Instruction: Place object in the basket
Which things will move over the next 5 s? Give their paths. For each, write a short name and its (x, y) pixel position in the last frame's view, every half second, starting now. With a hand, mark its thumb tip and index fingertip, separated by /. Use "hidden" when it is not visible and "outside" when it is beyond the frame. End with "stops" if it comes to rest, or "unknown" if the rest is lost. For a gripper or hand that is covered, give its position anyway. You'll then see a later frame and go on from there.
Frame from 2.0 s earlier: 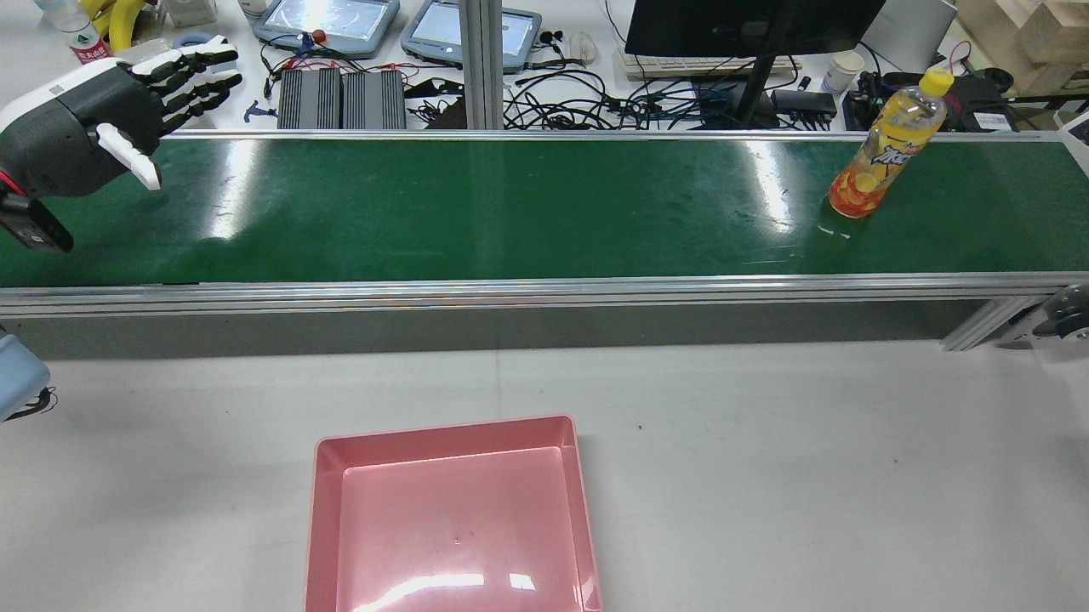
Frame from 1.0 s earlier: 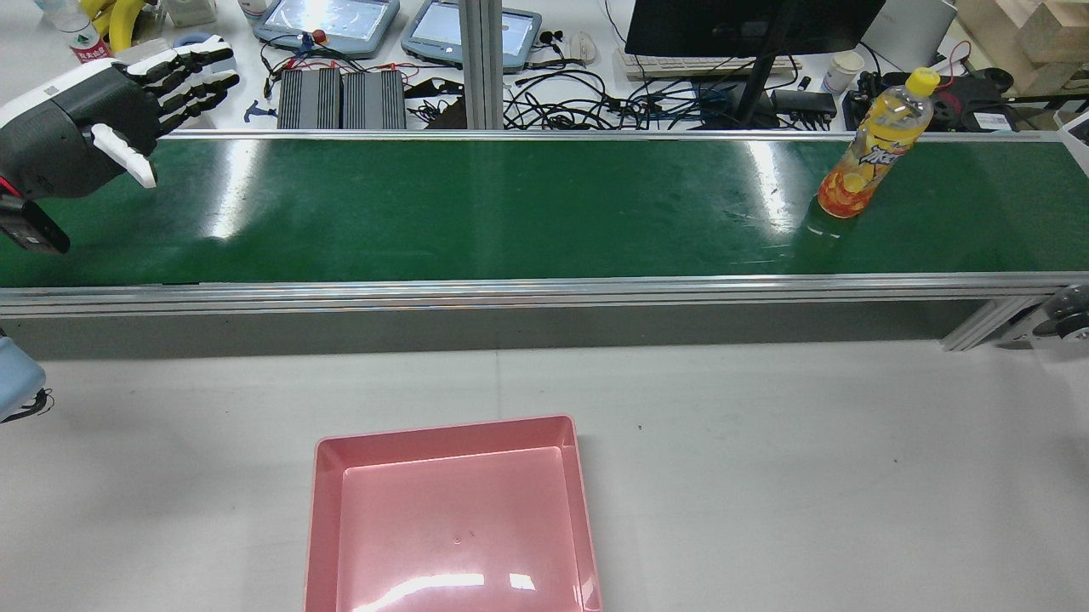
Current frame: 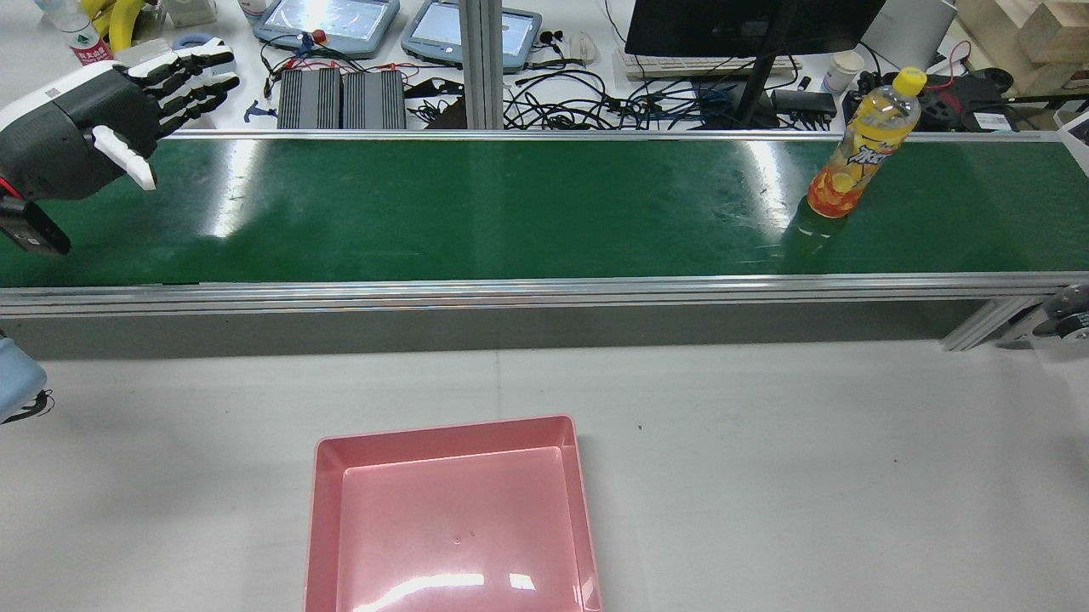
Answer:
yellow-capped iced tea bottle: (866, 144) (859, 144) (854, 144) (849, 144) (842, 144) (837, 144) (832, 144) (825, 144) (820, 144) (815, 144) (808, 144)

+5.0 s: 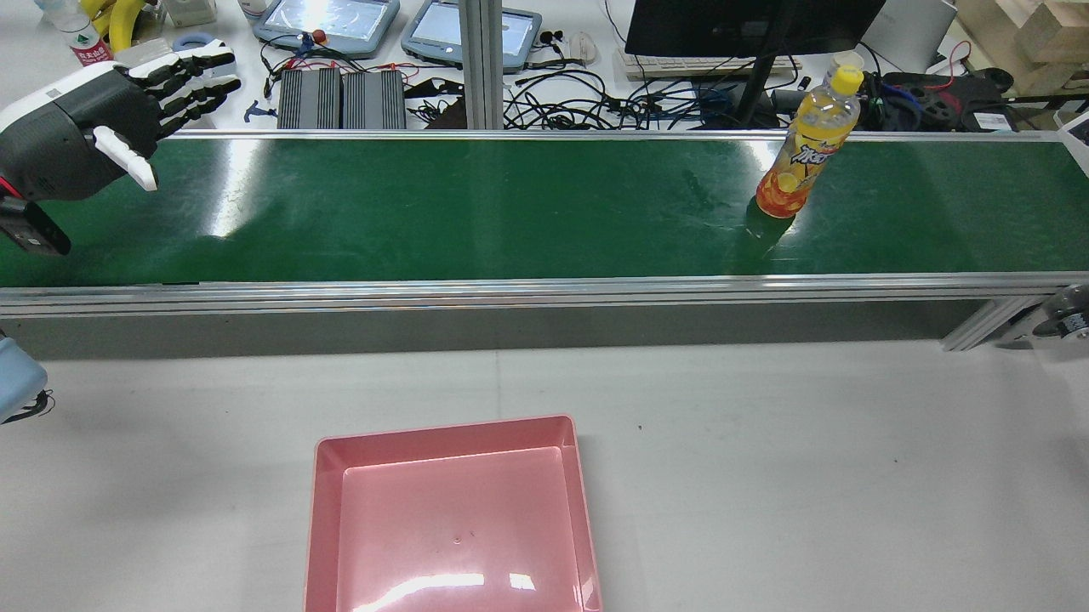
yellow-capped iced tea bottle: (808, 144) (803, 144) (797, 144) (792, 144) (786, 144) (779, 144) (774, 144) (767, 144) (760, 144) (754, 144) (749, 144)

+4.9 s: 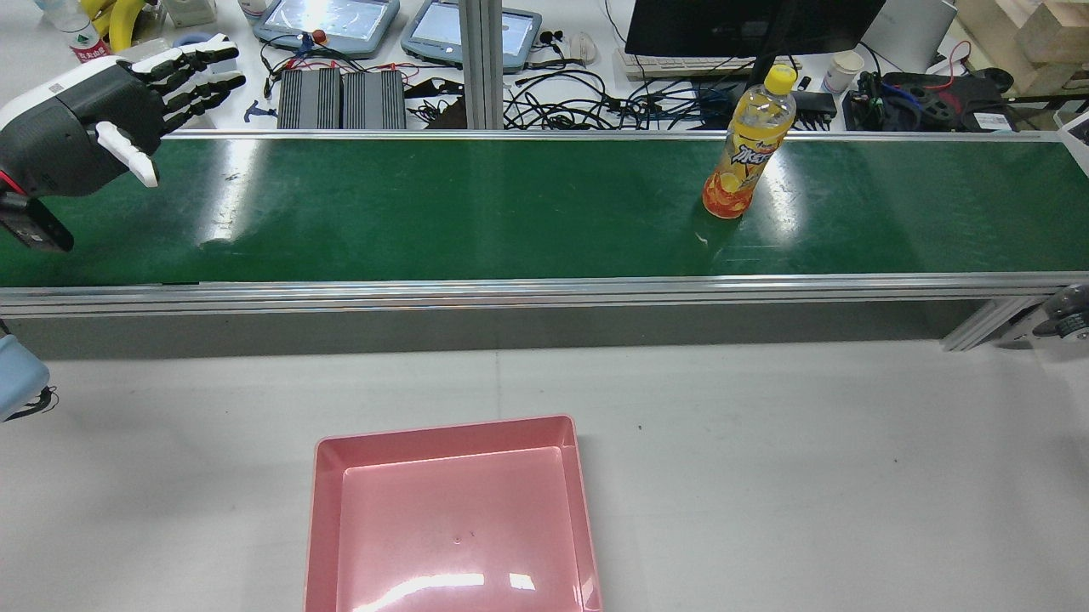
yellow-capped iced tea bottle: (750, 144) (744, 144) (738, 144) (732, 144) (725, 144) (718, 144) (712, 144) (707, 144) (702, 144) (696, 144) (689, 144)

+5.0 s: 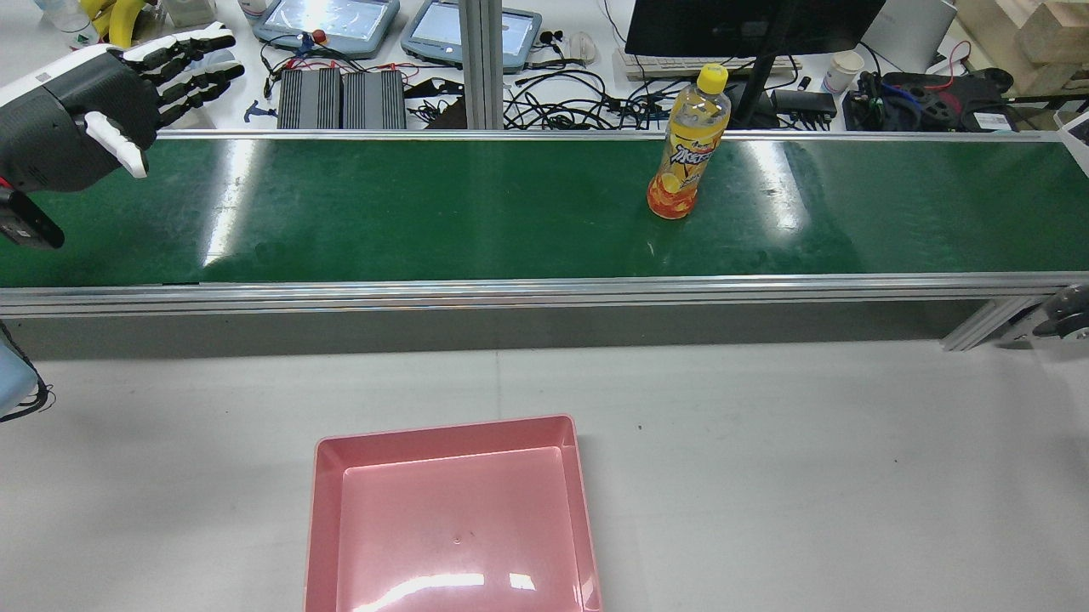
yellow-capped iced tea bottle: (689, 144) (683, 144) (677, 144) (670, 144) (664, 144) (659, 144) (653, 144) (646, 144) (640, 144) (634, 144) (628, 144)
black and white robot hand: (143, 175)/(235, 41) (154, 185)/(246, 53) (165, 193)/(255, 62) stops

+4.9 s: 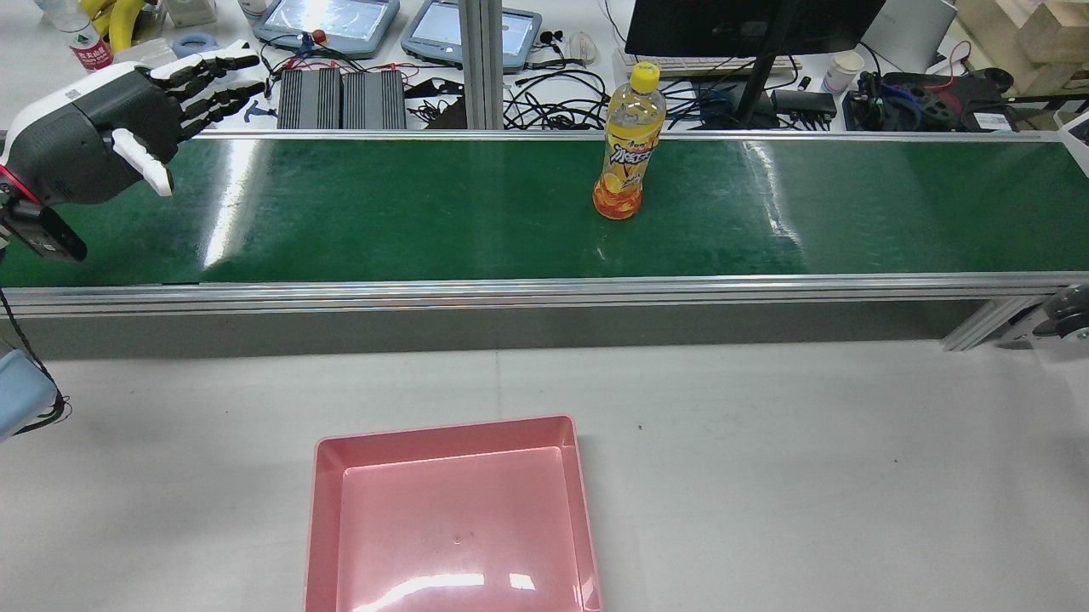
yellow-capped iced tea bottle: (630, 144) (624, 144) (619, 144) (612, 144) (606, 143) (599, 143) (593, 143) (587, 143) (580, 143) (573, 143) (566, 143)

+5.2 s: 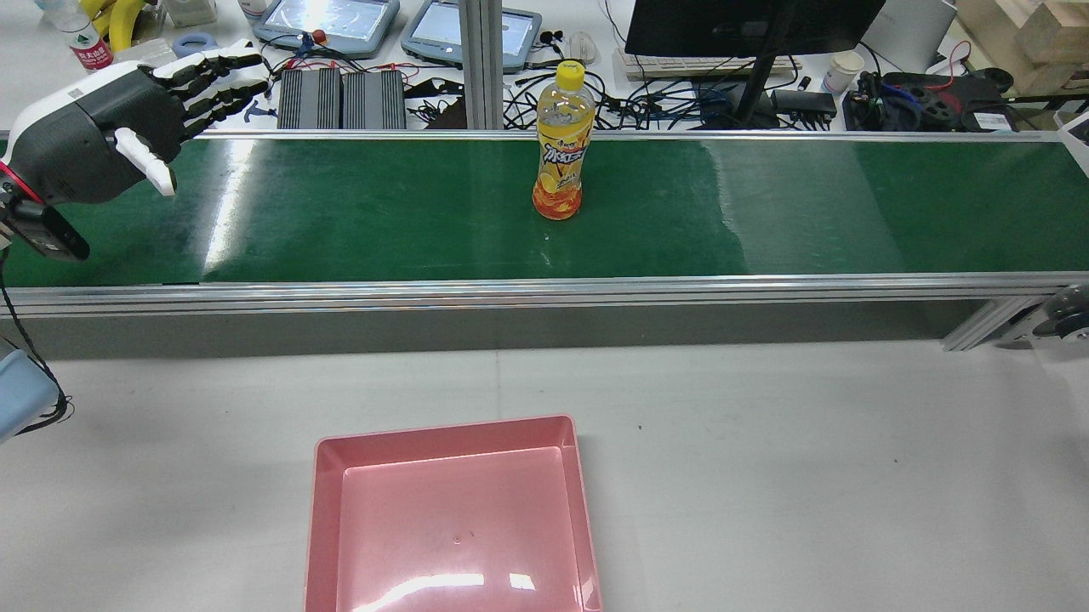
yellow-capped iced tea bottle: (563, 143) (556, 143) (550, 143) (544, 143) (538, 143) (531, 143) (524, 143) (518, 143) (512, 143) (505, 143) (500, 143)
black and white robot hand: (172, 194)/(262, 59) (172, 194)/(262, 59) (172, 194)/(262, 59) (172, 194)/(262, 59) (172, 194)/(261, 58) (171, 196)/(259, 60) (170, 197)/(257, 64) (179, 199)/(263, 70) (199, 202)/(280, 75) (221, 205)/(298, 81) (233, 199)/(306, 75)

